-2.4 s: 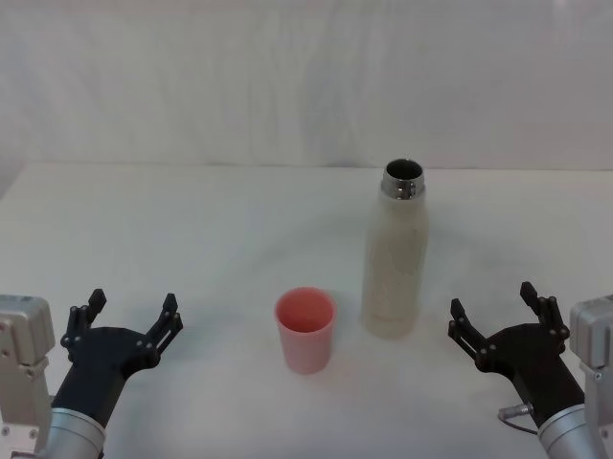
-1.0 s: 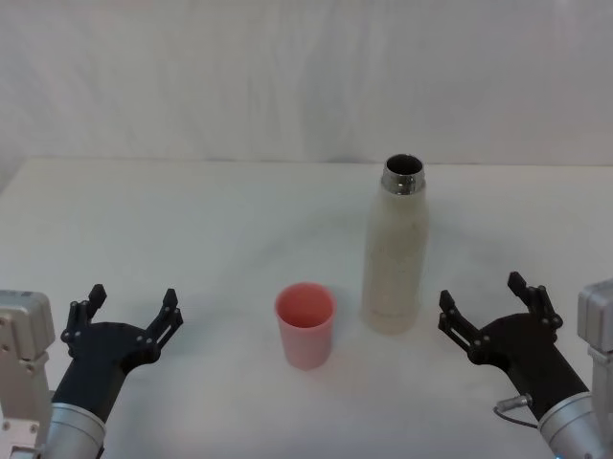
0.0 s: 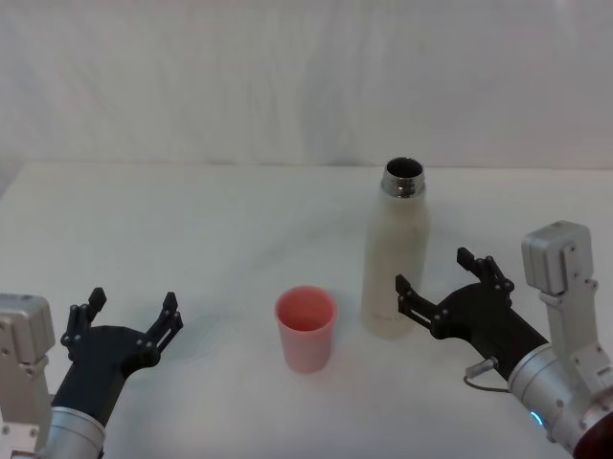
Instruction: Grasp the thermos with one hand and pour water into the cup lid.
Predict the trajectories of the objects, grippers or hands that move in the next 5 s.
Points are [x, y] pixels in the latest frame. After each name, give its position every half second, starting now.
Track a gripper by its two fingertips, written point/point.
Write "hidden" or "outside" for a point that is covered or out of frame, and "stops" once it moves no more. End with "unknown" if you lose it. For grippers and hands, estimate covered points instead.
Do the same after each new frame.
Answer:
robot's right gripper: [401, 281]/[460, 258] [385, 269]/[443, 246] [381, 259]/[439, 236] [375, 255]/[432, 233] [371, 249]/[428, 228] [369, 245]/[426, 226] [366, 243]/[423, 225] stops

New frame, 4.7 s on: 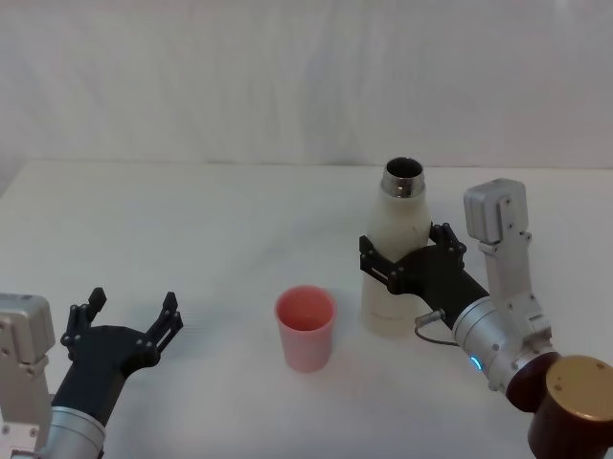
cream thermos with steel neck: [395, 253] [395, 253] [399, 249] [421, 239] [422, 239] [417, 243] [414, 255] [414, 267] stops
robot's right gripper: [366, 242]/[421, 224] [366, 242]/[421, 225] [369, 240]/[424, 223] [388, 231]/[446, 205] [395, 242]/[450, 203] [377, 264]/[422, 215] [377, 279]/[414, 226] [378, 289]/[405, 234] [379, 293]/[401, 237] [379, 292]/[397, 236] [380, 293]/[395, 238]

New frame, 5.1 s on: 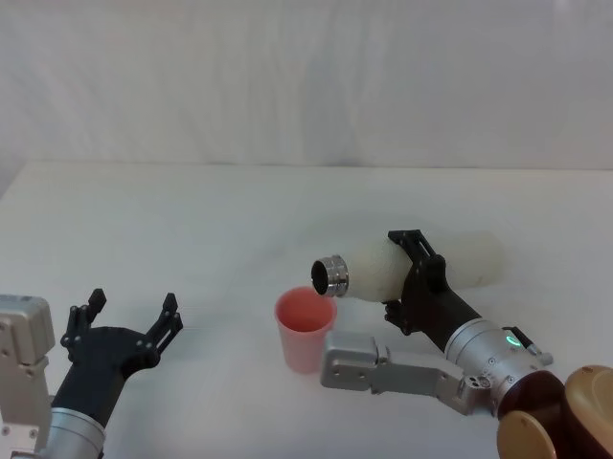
cream thermos with steel neck: [412, 267] [412, 265] [412, 262] [412, 260] [413, 257] [412, 256] [413, 256] [412, 253] stops
robot's right gripper: [380, 293]/[395, 238] [381, 291]/[393, 237] [381, 290]/[391, 236] [385, 290]/[393, 236] [385, 286]/[391, 233] [385, 286]/[389, 233] [386, 288]/[389, 235] [384, 285]/[387, 232] stops

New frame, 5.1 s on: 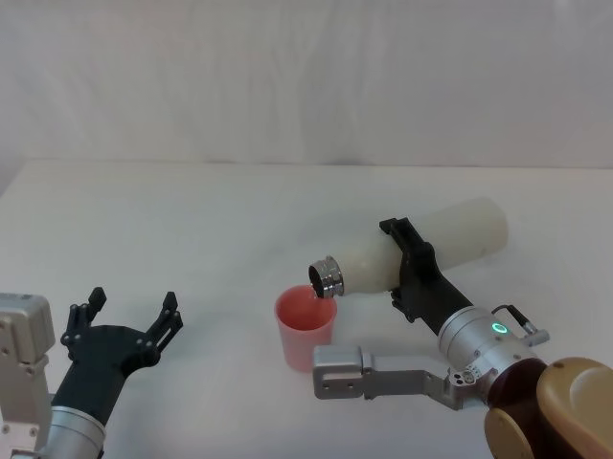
cream thermos with steel neck: [412, 249] [410, 245] [410, 244] [420, 239] [442, 227] [465, 216] [466, 211] [443, 210] [419, 217] [402, 228] [395, 231]
robot's right gripper: [385, 281]/[386, 228] [383, 279]/[384, 227] [384, 280]/[385, 227] [386, 276]/[390, 223] [394, 259]/[413, 204] [425, 234]/[465, 183] [434, 216]/[491, 178] [410, 206]/[467, 179] [389, 208]/[442, 188] [373, 220]/[424, 200] [366, 227]/[417, 207]

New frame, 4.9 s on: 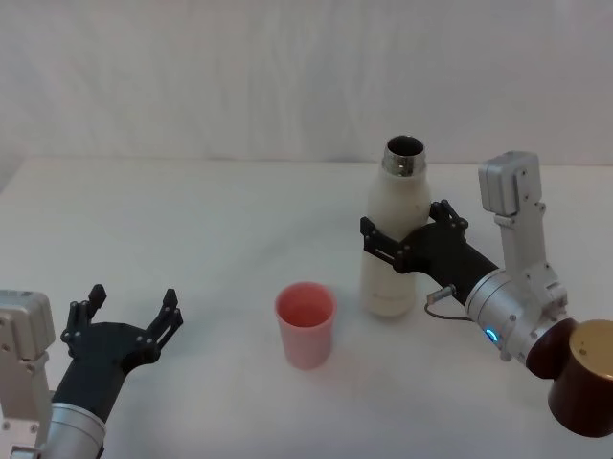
cream thermos with steel neck: [396, 230] [393, 236] [391, 241] [389, 245] stops
robot's right gripper: [366, 226]/[417, 206] [365, 230]/[416, 211] [362, 233]/[412, 215] [361, 235]/[411, 217] [360, 236]/[413, 217] [359, 236]/[411, 216] [359, 237]/[412, 215] [372, 242]/[426, 220] [385, 248]/[439, 227] [388, 288]/[442, 263] [370, 320]/[422, 293]

